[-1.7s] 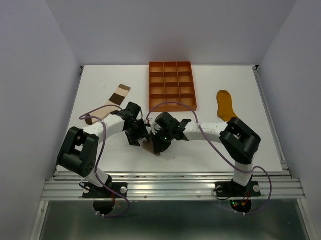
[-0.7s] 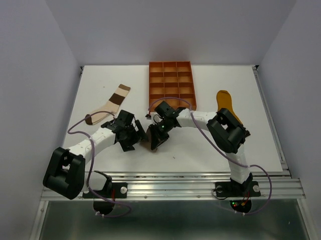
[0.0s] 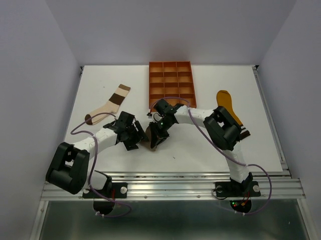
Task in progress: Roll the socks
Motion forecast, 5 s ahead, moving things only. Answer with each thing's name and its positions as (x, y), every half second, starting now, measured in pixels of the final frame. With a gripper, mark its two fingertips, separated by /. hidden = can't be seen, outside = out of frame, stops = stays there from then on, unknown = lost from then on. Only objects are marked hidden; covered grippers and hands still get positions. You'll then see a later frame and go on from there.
brown rolled sock: (149, 139) (151, 139) (154, 137) (155, 137) (153, 140) (155, 137) (157, 135) (157, 135) (154, 139) (150, 145) (149, 146)
robot's left gripper: (138, 147)/(148, 140) (146, 140)/(146, 140) (150, 138)/(150, 138) (149, 139)/(150, 139) (149, 141)/(150, 140) (149, 141)/(151, 141) (149, 141)/(151, 141) (149, 141)/(151, 141) (142, 145)/(151, 142) (138, 143)/(147, 140) (139, 137)/(147, 134)
robot's right gripper: (152, 146)/(153, 146) (152, 144)/(154, 144) (154, 139)/(161, 137) (152, 141)/(158, 134) (148, 149)/(152, 141) (150, 149)/(155, 141) (152, 148)/(156, 140) (155, 142)/(155, 142) (154, 148)/(154, 148) (152, 150)/(152, 150) (150, 152)/(151, 151)

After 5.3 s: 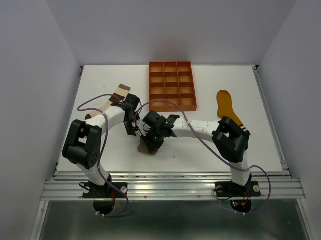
robot's left gripper: (137, 135)/(142, 133) (135, 134)/(139, 132) (131, 133)/(135, 131) (132, 139)/(136, 137) (128, 135)/(134, 131) (134, 146)/(139, 142) (130, 145)/(136, 140) (136, 146)/(142, 141) (136, 147)/(141, 144) (138, 144)/(140, 143) (139, 144)/(141, 143)
robot's right gripper: (150, 151)/(150, 151) (149, 151)/(149, 151) (146, 151)/(146, 151) (151, 147)/(151, 146) (150, 147)/(150, 146) (150, 146)/(150, 146) (150, 146)/(150, 146) (149, 146)/(150, 146) (149, 146)/(150, 146) (148, 143)/(152, 140) (145, 150)/(148, 143)

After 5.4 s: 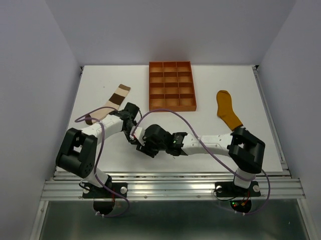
brown rolled sock: (145, 144) (146, 144) (149, 143) (149, 141) (148, 138) (147, 136) (154, 130) (163, 113) (186, 98) (195, 93) (192, 95)
robot's left gripper: (141, 145)/(143, 143) (142, 145)/(144, 144) (142, 145)/(144, 144) (142, 145)/(144, 144) (137, 142)/(143, 139) (128, 132)/(135, 129) (127, 129)/(134, 126) (128, 128)/(134, 124) (133, 116)/(139, 112) (139, 110)/(145, 107) (140, 111)/(145, 108)
robot's right gripper: (143, 151)/(146, 143) (145, 153)/(147, 145) (147, 150)/(149, 141) (149, 146)/(149, 143) (148, 143)/(149, 141) (149, 137)/(150, 135) (153, 130)/(155, 129) (164, 111)/(165, 110) (192, 94)/(194, 94) (203, 91)/(205, 90) (198, 92)/(200, 91)

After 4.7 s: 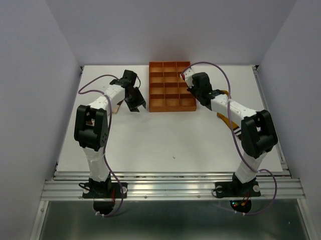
brown rolled sock: (194, 93) (191, 97) (189, 98) (188, 99) stops
robot's left gripper: (139, 111)/(145, 108) (140, 111)/(146, 107) (141, 110)/(146, 107) (144, 103)/(150, 100) (147, 104)/(152, 101) stops
robot's right gripper: (201, 91)/(203, 90) (195, 95)/(197, 93) (190, 98)/(191, 97) (187, 101)/(188, 100) (185, 104)/(187, 102) (184, 102)/(186, 101) (183, 100)/(188, 96) (191, 96)/(192, 96) (192, 101)/(192, 101) (191, 100)/(193, 99) (188, 88)/(191, 87)

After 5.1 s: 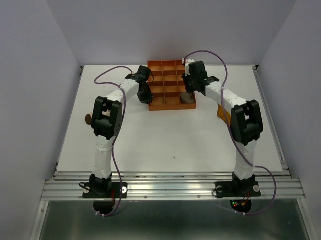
mustard sock with striped cuff: (230, 116) (230, 116) (230, 116) (230, 116) (230, 116) (230, 116) (228, 116) (217, 119) (185, 134) (166, 146) (169, 151)
robot's left gripper: (149, 103)/(151, 103) (149, 103)/(151, 103) (149, 103)/(151, 102) (149, 103)/(150, 102) (145, 93)/(152, 91) (132, 102)/(142, 98) (128, 122)/(139, 116) (128, 119)/(140, 114) (130, 121)/(141, 115) (136, 125)/(147, 120) (159, 139)/(170, 137)
robot's right gripper: (187, 88)/(189, 87) (184, 94)/(185, 94) (183, 94)/(185, 93) (188, 76)/(197, 75) (201, 79)/(220, 80) (224, 99)/(240, 106) (222, 119)/(236, 127) (200, 125)/(215, 130) (160, 155)/(174, 147) (158, 178)/(169, 165) (169, 168)/(183, 160)

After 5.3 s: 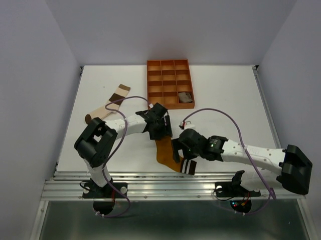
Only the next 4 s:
mustard sock with striped cuff: (171, 154) (160, 140) (151, 134) (152, 134) (153, 134) (152, 134) (152, 134) (153, 134) (156, 136)
robot's left gripper: (161, 138)/(172, 136) (149, 126)/(159, 123) (139, 119)/(150, 118) (138, 108)/(151, 106) (136, 135)/(150, 128) (138, 141)/(151, 133) (138, 143)/(152, 135) stops
robot's right gripper: (173, 156)/(189, 151) (173, 158)/(188, 150) (165, 154)/(174, 139) (167, 120)/(168, 101) (184, 142)/(174, 127) (178, 149)/(170, 138) (174, 147)/(170, 142) (173, 146)/(172, 146) (177, 150)/(177, 149)

